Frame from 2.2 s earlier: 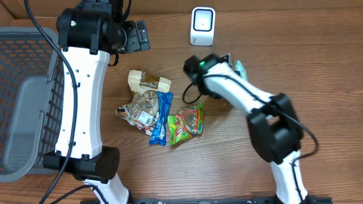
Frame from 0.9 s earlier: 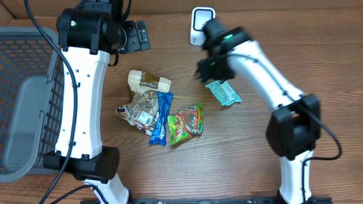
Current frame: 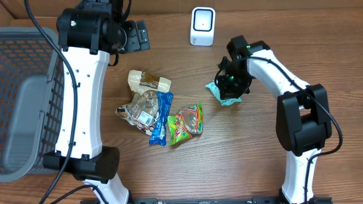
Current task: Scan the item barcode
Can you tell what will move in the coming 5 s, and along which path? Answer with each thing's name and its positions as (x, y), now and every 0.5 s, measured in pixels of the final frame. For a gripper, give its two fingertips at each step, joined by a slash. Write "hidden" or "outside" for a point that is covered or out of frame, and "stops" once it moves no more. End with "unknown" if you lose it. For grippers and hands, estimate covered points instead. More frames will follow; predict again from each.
teal packet: (223, 91) (225, 88) (225, 89) (226, 89) (230, 88) (230, 88) (230, 88) (226, 88) (223, 89) (228, 65) hidden
robot's right gripper: (222, 99)/(222, 99) (225, 104)/(225, 104) (225, 70)/(225, 70) (225, 95)/(225, 95) (231, 103)/(231, 103) (250, 66)/(262, 73) (239, 83)/(253, 91) (227, 86)/(236, 90) (230, 89)/(231, 89) (237, 60)/(237, 60) (231, 5)/(232, 5)

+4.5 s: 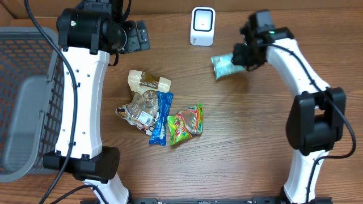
teal packet: (228, 65) hidden hidden (211, 6) (208, 7) (207, 9) (207, 10) (201, 43) (206, 78) (255, 85) (278, 98)
robot's right gripper: (237, 60)/(237, 60) (231, 5)/(232, 5) outside (211, 5)/(211, 4) (206, 5)/(206, 5) (206, 8)/(206, 8) (206, 9)/(206, 8) (210, 24)/(210, 24) (209, 73)/(209, 73) (276, 85)/(276, 85) (280, 92)/(298, 103)

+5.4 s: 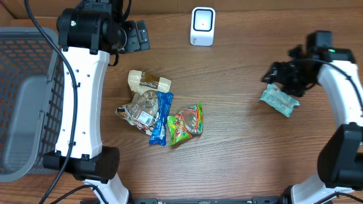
green Haribo candy bag: (186, 124) (186, 124) (186, 126) (189, 128) (199, 115) (209, 100) (208, 101) (208, 101) (225, 85) (216, 88) (201, 95)
robot's right gripper: (263, 81)/(281, 89) (204, 92)/(210, 93) (183, 107)/(183, 107) (189, 129)/(189, 129) (205, 101)/(209, 102) (215, 79)/(234, 80) (209, 101)/(221, 99) (217, 101)/(217, 101) (245, 68)/(245, 68) (217, 85)/(217, 85) (182, 118)/(196, 104)

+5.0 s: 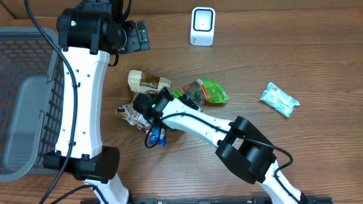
green Haribo candy bag: (201, 95) (201, 97) (202, 99) (207, 102) (207, 101) (207, 101) (201, 103) (205, 88) (213, 59) (220, 29) (220, 5)
robot's right gripper: (182, 118)/(196, 104) (196, 80)/(196, 80) (200, 100)/(201, 100) (203, 100)/(213, 102) (217, 75)/(234, 70) (209, 97)/(223, 91) (205, 101)/(207, 100) (210, 89)/(210, 89) (221, 47)/(221, 47) (224, 7)/(224, 7) (215, 1)/(215, 1)

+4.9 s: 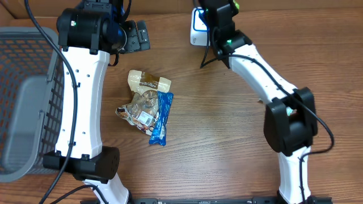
green Haribo candy bag: (226, 5) (209, 5) (209, 3) (209, 1) (202, 2) (202, 2) (212, 11) (235, 35) (258, 60) (274, 74) (286, 81)
robot's right gripper: outside (209, 6)/(209, 6) outside outside (203, 3)/(203, 3) (204, 2)/(204, 2) (206, 8)/(206, 8) (218, 31)/(218, 31) (249, 67)/(249, 67) (297, 84)/(297, 84) (301, 90)/(308, 101)

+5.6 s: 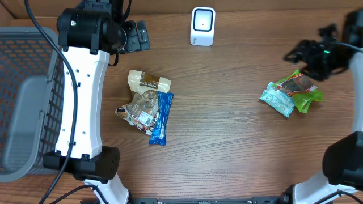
blue snack bar: (161, 118) (161, 118) (161, 118) (161, 119) (166, 121) (192, 115) (200, 96) (208, 74) (211, 75) (213, 77) (214, 78)
robot's right gripper: (282, 58)/(297, 69) (194, 68)/(210, 72) (169, 89)/(185, 91) (163, 99)/(177, 102) (166, 110)/(166, 111) (200, 105)/(201, 105) (206, 86)/(207, 87) (222, 63)/(222, 64) (234, 63)/(234, 63) (233, 75)/(233, 76) (238, 75)/(238, 76)

